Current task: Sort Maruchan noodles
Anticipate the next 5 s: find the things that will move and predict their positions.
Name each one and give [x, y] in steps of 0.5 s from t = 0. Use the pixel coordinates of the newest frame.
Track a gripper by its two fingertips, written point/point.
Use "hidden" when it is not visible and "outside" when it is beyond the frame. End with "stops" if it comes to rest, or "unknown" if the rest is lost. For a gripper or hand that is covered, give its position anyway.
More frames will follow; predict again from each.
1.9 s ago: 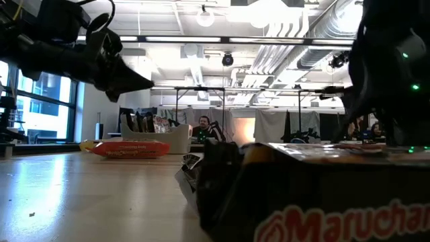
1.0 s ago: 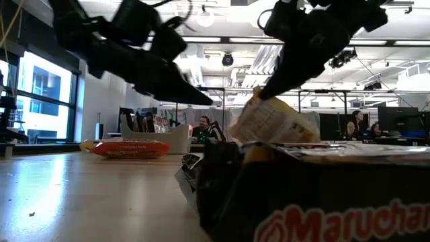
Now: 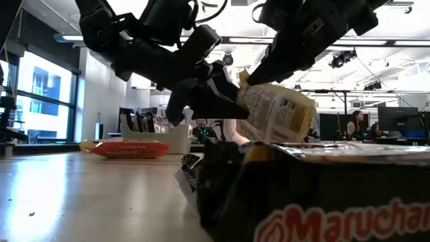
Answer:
yellow ramen packet: [271, 114] [267, 111] [250, 111] [166, 78] [58, 28] hidden hidden hidden hidden hidden hidden
robot's left gripper: [252, 103]/[248, 114] [257, 99]/[250, 108] [244, 109]/[240, 113] [174, 73]/[166, 72] [37, 7]/outside outside outside outside outside outside [71, 20]/[71, 20]
robot's right gripper: [248, 81]/[248, 81] [243, 73]/[243, 73] [237, 74]/[237, 76] [255, 65]/[255, 65] [253, 79]/[253, 79] [252, 79]/[252, 79] [252, 78]/[252, 78] [252, 78]/[252, 78] [252, 77]/[252, 77] [250, 77]/[250, 77] [259, 87]/[259, 87]

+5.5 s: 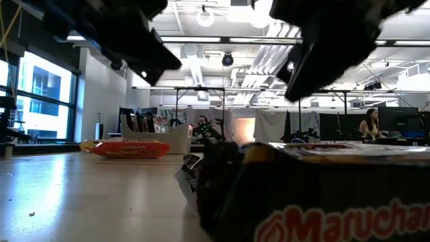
black Fire Noodle packet: [326, 195] [326, 195] [299, 187] [262, 174] [233, 163] [231, 163] [230, 163] [228, 163] [226, 160] [221, 156] [219, 140]
robot's left gripper: [178, 64]/[178, 64] [227, 56]/[227, 56] [225, 88]/[224, 86] [212, 125]/[212, 111] [197, 152]/[201, 135] [193, 157]/[196, 138] [189, 158]/[189, 139] [190, 157]/[190, 138] [186, 154]/[185, 150] [186, 152]/[186, 152] [191, 97]/[191, 97]
robot's right gripper: [293, 96]/[292, 98] [377, 130]/[377, 130] [325, 162]/[325, 162] [253, 128]/[253, 128] [289, 113]/[289, 113] [285, 154]/[285, 154] [262, 142]/[262, 142] [244, 129]/[244, 129] [244, 129]/[244, 129] [288, 77]/[288, 77] [288, 105]/[286, 112]

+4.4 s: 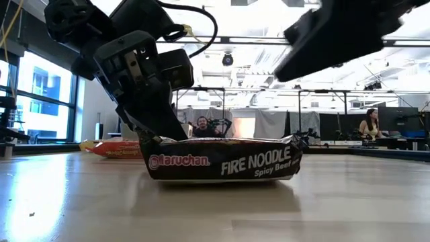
black Fire Noodle packet: [222, 159] [220, 142] [213, 135] [209, 131] [207, 129] [200, 125] [172, 110] [143, 95] [133, 84] [134, 84] [160, 68]
robot's left gripper: [186, 152]/[186, 152] [192, 106]/[192, 106] [184, 88]/[184, 88] [186, 83]/[186, 83] [185, 81]/[185, 81] [180, 43]/[176, 30] [173, 55]/[165, 22] [157, 64]/[144, 30] [136, 70]/[115, 45] [126, 64]/[118, 55] [152, 58]/[153, 50]
robot's right gripper: [278, 77]/[278, 77] [290, 106]/[289, 108] [274, 113]/[269, 127] [250, 118]/[240, 143] [225, 118]/[212, 143] [228, 118]/[218, 133] [201, 113]/[195, 124] [157, 90]/[158, 97] [148, 69]/[149, 79] [150, 73]/[153, 86] [241, 68]/[238, 71]

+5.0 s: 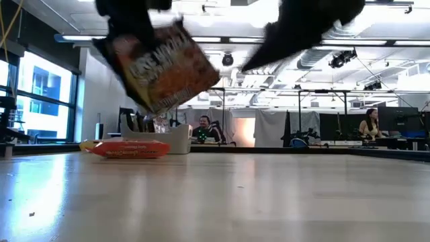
black Fire Noodle packet: [160, 68] [175, 80] [175, 102] [175, 123] [175, 129] stops
robot's left gripper: [152, 58]/[153, 50] [170, 73]/[174, 70] [167, 95]/[172, 93] [169, 116]/[173, 116] [169, 118]/[173, 118] [171, 121]/[178, 120] [169, 109]/[177, 108] [175, 71]/[179, 70] [155, 84]/[158, 82] [143, 101]/[146, 100] [118, 119]/[121, 122]
robot's right gripper: [241, 68]/[238, 71] [268, 100]/[268, 101] [267, 102]/[267, 102] [268, 103]/[268, 103] [268, 104]/[268, 104] [268, 104]/[268, 104] [268, 104]/[268, 104] [268, 97]/[268, 97] [271, 93]/[271, 93] [252, 70]/[252, 70] [253, 64]/[254, 70]

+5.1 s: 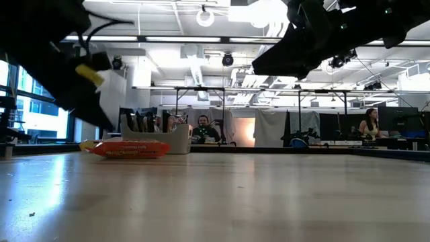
red-orange ramen packet: [129, 149] [130, 149] [139, 148] [171, 140] [186, 131] [187, 127] [191, 120] [197, 110] hidden hidden hidden
robot's left gripper: [111, 125]/[114, 129] [92, 148]/[96, 156] [101, 153]/[103, 156] [130, 147]/[130, 147] [158, 112]/[158, 112] [156, 105]/[156, 105] [156, 104]/[156, 104] [161, 86]/[161, 82] [154, 54]/[151, 42] [153, 58]/[150, 46] [147, 59]/[143, 46]
robot's right gripper: [253, 64]/[254, 71] [252, 64]/[254, 70] [253, 63]/[253, 70] [261, 58]/[260, 65] [210, 81]/[217, 73] [186, 115]/[189, 97] [189, 121]/[190, 111] [193, 115]/[193, 110] [283, 48]/[276, 51] outside outside

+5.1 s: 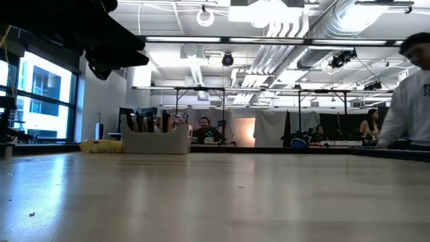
robot's left gripper: [147, 59]/[143, 46] [147, 60]/[143, 46] [147, 60]/[143, 47] [147, 62]/[143, 49] [147, 61]/[143, 49] [147, 61]/[142, 49] [146, 62]/[142, 49] [149, 82]/[147, 74] [107, 114]/[108, 115] [105, 124]/[107, 126] [103, 132]/[103, 140]
robot's right gripper: outside outside outside outside outside outside outside [389, 31]/[389, 32] [305, 62]/[305, 62] [296, 68]/[296, 68] [296, 68]/[296, 68]

